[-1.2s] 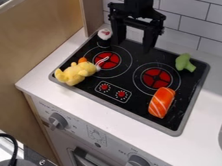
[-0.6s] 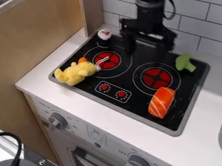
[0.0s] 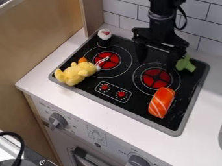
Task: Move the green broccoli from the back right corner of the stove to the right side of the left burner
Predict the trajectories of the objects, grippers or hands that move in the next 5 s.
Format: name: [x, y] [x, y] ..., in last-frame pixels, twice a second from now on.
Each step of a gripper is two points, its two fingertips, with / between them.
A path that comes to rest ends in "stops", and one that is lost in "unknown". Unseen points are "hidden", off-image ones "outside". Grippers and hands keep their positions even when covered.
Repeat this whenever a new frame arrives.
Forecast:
green toy broccoli: [185, 63] [185, 62] [185, 60] [185, 57] [181, 55] [177, 57] [168, 69] [158, 55] [137, 46] [115, 40] [108, 44]
black robot gripper: [141, 62]/[170, 71] [153, 62]/[181, 70] [160, 63]/[187, 69] [166, 63]/[193, 68] [168, 62]/[190, 64] [166, 64]/[186, 66] [157, 73]/[177, 77] [149, 60]/[168, 63] [128, 50]/[146, 54] [108, 44]/[125, 49] [101, 47]/[117, 52]

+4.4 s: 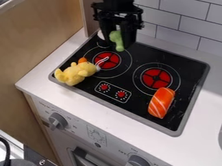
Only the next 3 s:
green toy broccoli: [117, 40] [110, 43] [110, 50] [118, 57] [124, 62] [124, 65] [124, 68]
black robot gripper: [109, 44]/[127, 48] [102, 46]/[119, 51] [103, 53]/[119, 58] [109, 60]/[128, 66] [112, 63]/[135, 73] [111, 54]/[135, 63] [110, 49]/[135, 58]

